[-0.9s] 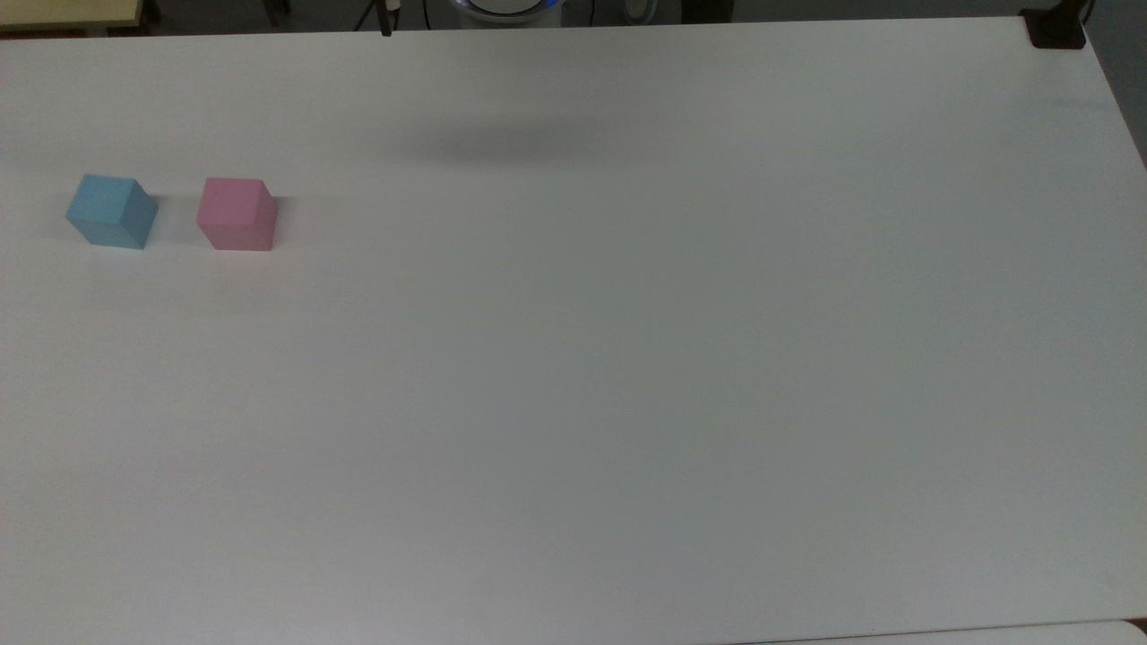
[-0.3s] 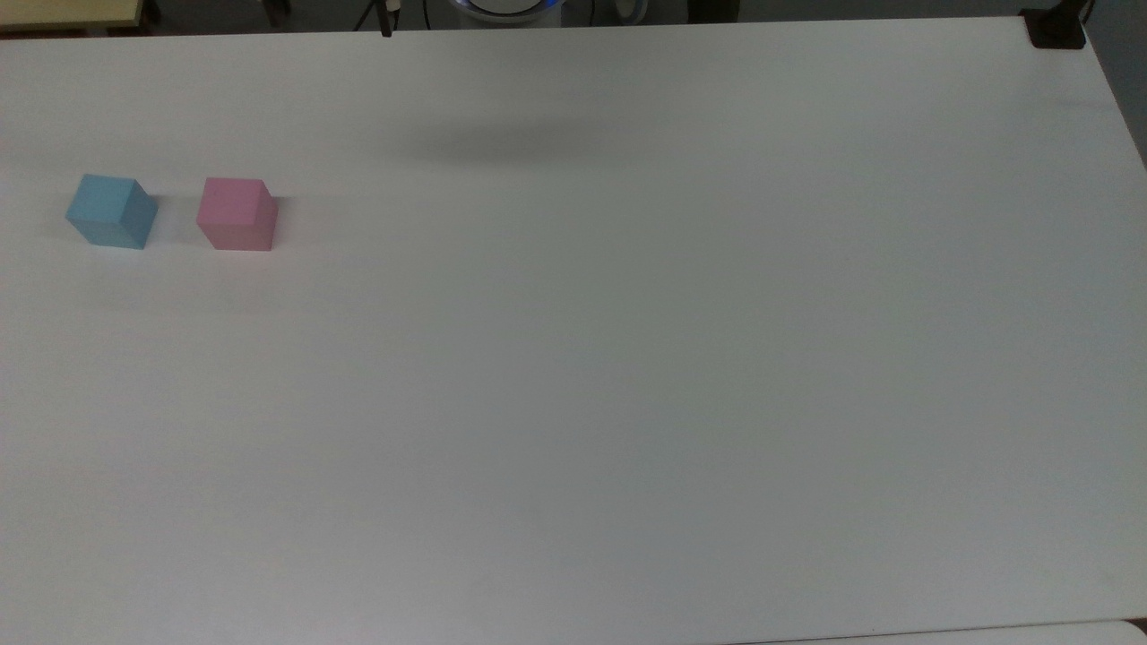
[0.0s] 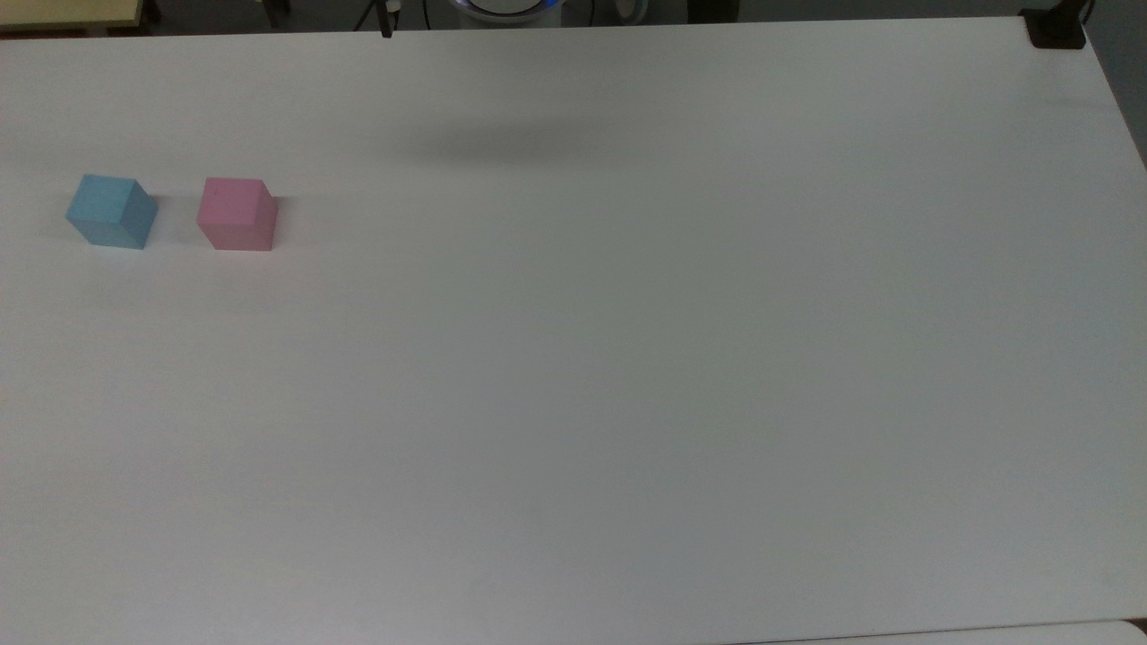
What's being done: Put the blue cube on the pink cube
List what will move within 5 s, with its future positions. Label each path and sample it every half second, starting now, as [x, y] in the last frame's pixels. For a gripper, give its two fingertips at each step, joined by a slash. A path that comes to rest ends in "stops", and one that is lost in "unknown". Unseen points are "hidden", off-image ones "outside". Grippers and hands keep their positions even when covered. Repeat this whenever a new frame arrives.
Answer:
blue cube: [111, 211] [111, 211] [111, 211] [111, 211] [111, 211] [109, 211] [103, 207] [129, 186] [175, 175] [208, 176] [220, 179]
gripper: [283, 22]/[382, 32] [153, 11]/[251, 5] [41, 64]/[130, 68] [45, 134]/[121, 151] [53, 158]/[125, 179] [67, 194]/[135, 216] [70, 204]/[116, 218] [95, 160]/[144, 172] [156, 175]/[204, 184] [184, 163]/[233, 171] [175, 164]/[244, 177]

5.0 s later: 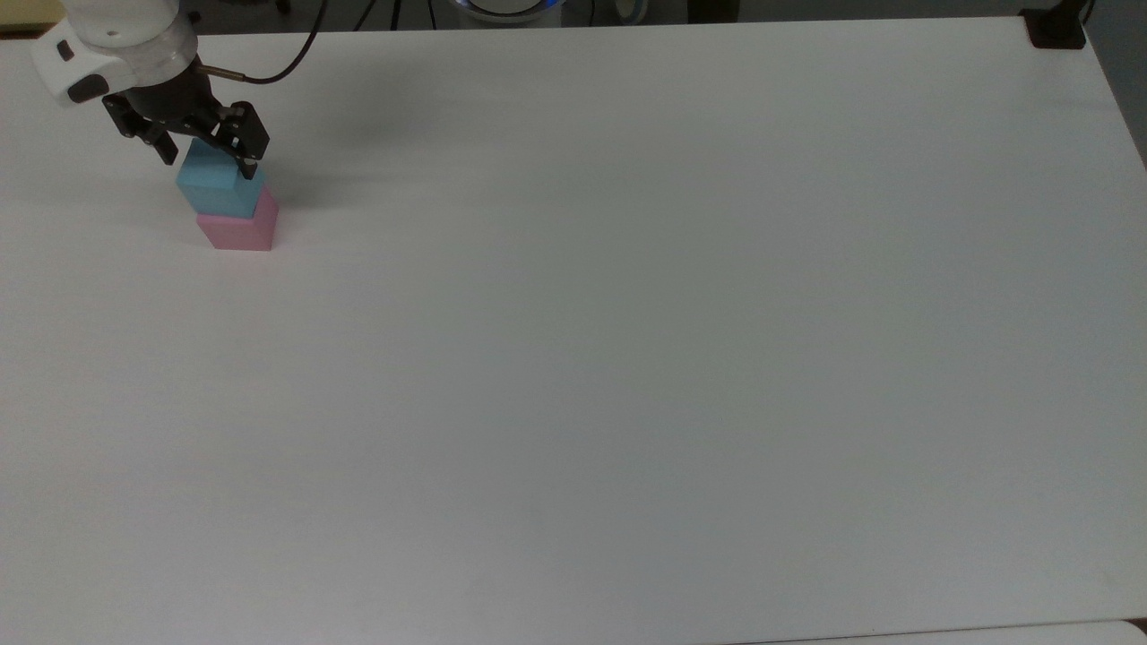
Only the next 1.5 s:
gripper: [174, 164]/[245, 177] [159, 135]/[237, 152] [200, 20]/[293, 43] [256, 1]/[355, 13]

